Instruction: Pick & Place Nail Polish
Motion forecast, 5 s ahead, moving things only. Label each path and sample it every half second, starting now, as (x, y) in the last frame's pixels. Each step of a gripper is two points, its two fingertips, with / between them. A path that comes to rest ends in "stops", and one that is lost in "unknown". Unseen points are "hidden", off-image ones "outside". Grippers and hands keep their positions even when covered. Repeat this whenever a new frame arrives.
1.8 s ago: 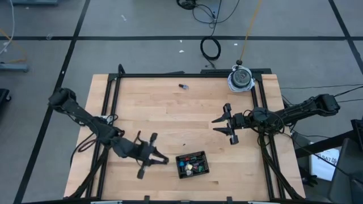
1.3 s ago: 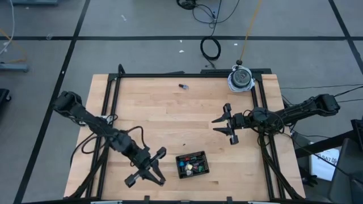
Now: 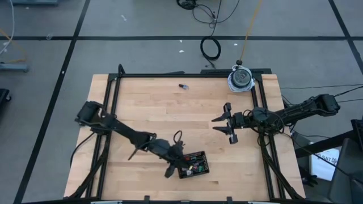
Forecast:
robot's left gripper: (190, 166)/(190, 168) (189, 161)/(189, 164) (187, 152)/(187, 159) (179, 98)/(182, 105) (180, 83)/(183, 90) (181, 78)/(181, 87) (181, 83)/(180, 91) (177, 79)/(179, 87) (182, 79)/(181, 89) (164, 82)/(165, 94) (159, 82)/(160, 94)
robot's right gripper: (212, 127)/(211, 121) (212, 127)/(211, 122) (212, 127)/(211, 122) (211, 124)/(211, 119) (209, 118)/(209, 113) (206, 120)/(207, 115) (206, 119)/(207, 114) (207, 111)/(209, 107) (197, 100)/(200, 96) (186, 92)/(190, 87) (187, 92)/(190, 88)

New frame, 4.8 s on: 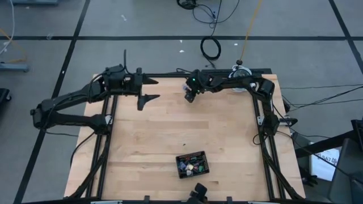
robot's left gripper: (159, 82)/(160, 94) (159, 81)/(160, 94) (159, 81)/(160, 93) (159, 81)/(160, 93) (159, 81)/(160, 93) (159, 81)/(160, 93) (159, 82)/(160, 94) (159, 79)/(164, 88) (175, 86)/(181, 93) (175, 84)/(180, 92) (173, 84)/(178, 91)
robot's right gripper: (186, 93)/(189, 88) (188, 93)/(191, 89) (188, 93)/(190, 90) (186, 92)/(188, 88) (186, 92)/(188, 89) (188, 92)/(189, 91) (191, 98)/(191, 98) (188, 99)/(188, 99) (190, 95)/(190, 94) (201, 89)/(201, 89) (207, 87)/(207, 87)

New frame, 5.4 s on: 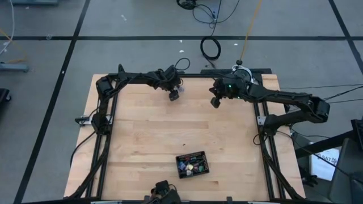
robot's left gripper: (173, 84)/(176, 93) (174, 85)/(177, 93) (181, 77)/(186, 85) (178, 80)/(184, 86) (179, 86)/(183, 91) (179, 93)/(182, 97) (176, 92)/(176, 98) (181, 86)/(182, 93) (180, 88)/(181, 95) (180, 91)/(180, 94) (178, 91)/(178, 93)
robot's right gripper: (209, 90)/(209, 90) (208, 91)/(208, 91) (207, 89)/(207, 89) (207, 90)/(207, 89) (207, 89)/(207, 89) (207, 90)/(207, 89) (206, 93)/(206, 93) (206, 93)/(206, 93) (206, 93)/(206, 93) (205, 94)/(205, 94) (204, 98)/(204, 98)

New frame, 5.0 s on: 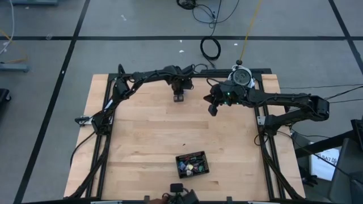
lavender nail polish bottle with black cap: (181, 92) (181, 92) (182, 93) (182, 93) (182, 93) (182, 93) hidden hidden hidden (183, 101) (183, 101)
robot's left gripper: (178, 91)/(178, 93) (177, 94)/(177, 96) (176, 91)/(177, 98) (177, 94)/(177, 100) (175, 94)/(175, 98) (171, 92)/(170, 96) (184, 84)/(184, 85) (178, 93)/(178, 93) (177, 96)/(177, 96) (180, 82)/(180, 82) (172, 69)/(172, 69)
robot's right gripper: (204, 98)/(204, 98) (203, 98)/(204, 98) (203, 98)/(204, 98) (203, 98)/(203, 98) (203, 98)/(203, 98) (203, 98)/(203, 98) (203, 98)/(203, 98) (203, 99)/(203, 99) (203, 98)/(203, 98) (191, 98)/(191, 98) (181, 100)/(184, 96)

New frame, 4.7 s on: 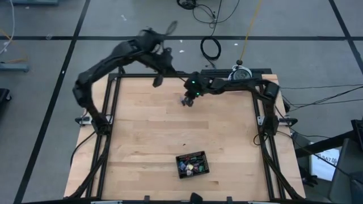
lavender nail polish bottle with black cap: (183, 101) (183, 101) (183, 101) (184, 109) (184, 120) (185, 130) (185, 160) (184, 170) stops
robot's left gripper: (178, 76)/(178, 76) (171, 70)/(171, 70) (171, 70)/(171, 70) (171, 71)/(171, 71) (171, 71)/(171, 71) (171, 70)/(171, 71) (171, 68)/(171, 68) (173, 68)/(173, 68) (162, 96)/(162, 97) (142, 109)/(142, 109) (139, 116)/(139, 117)
robot's right gripper: (185, 95)/(185, 94) (180, 104)/(183, 98) (183, 103)/(186, 99) (188, 103)/(188, 102) (186, 107)/(186, 106) (186, 124)/(186, 122) (195, 162)/(195, 160) (196, 172)/(195, 165) (218, 161)/(213, 152) (233, 144)/(228, 135) (231, 136)/(227, 127)

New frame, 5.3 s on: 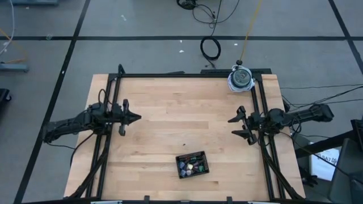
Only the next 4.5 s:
robot's left gripper: (142, 117)/(142, 117) (143, 110)/(143, 110) stops

